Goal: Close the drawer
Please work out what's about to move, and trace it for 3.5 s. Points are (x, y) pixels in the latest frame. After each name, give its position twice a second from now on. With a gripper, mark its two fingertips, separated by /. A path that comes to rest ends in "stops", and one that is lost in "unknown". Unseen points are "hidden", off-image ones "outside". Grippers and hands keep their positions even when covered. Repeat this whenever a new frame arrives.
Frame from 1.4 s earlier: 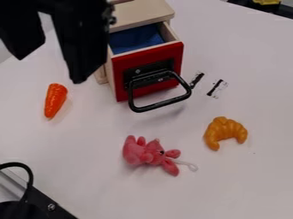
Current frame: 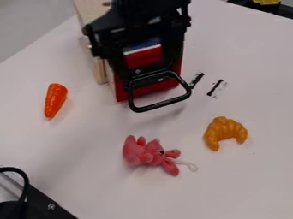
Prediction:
red drawer with black handle: (145, 67) (145, 67) (145, 67) (144, 65) (139, 57) (134, 50) stops
black robot gripper: (125, 80)/(172, 67) (130, 83)/(171, 69) (136, 86)/(170, 72) (139, 82)/(169, 68) (140, 64)/(169, 51) (136, 52)/(164, 40) (137, 58)/(165, 49) (138, 55)/(167, 47)

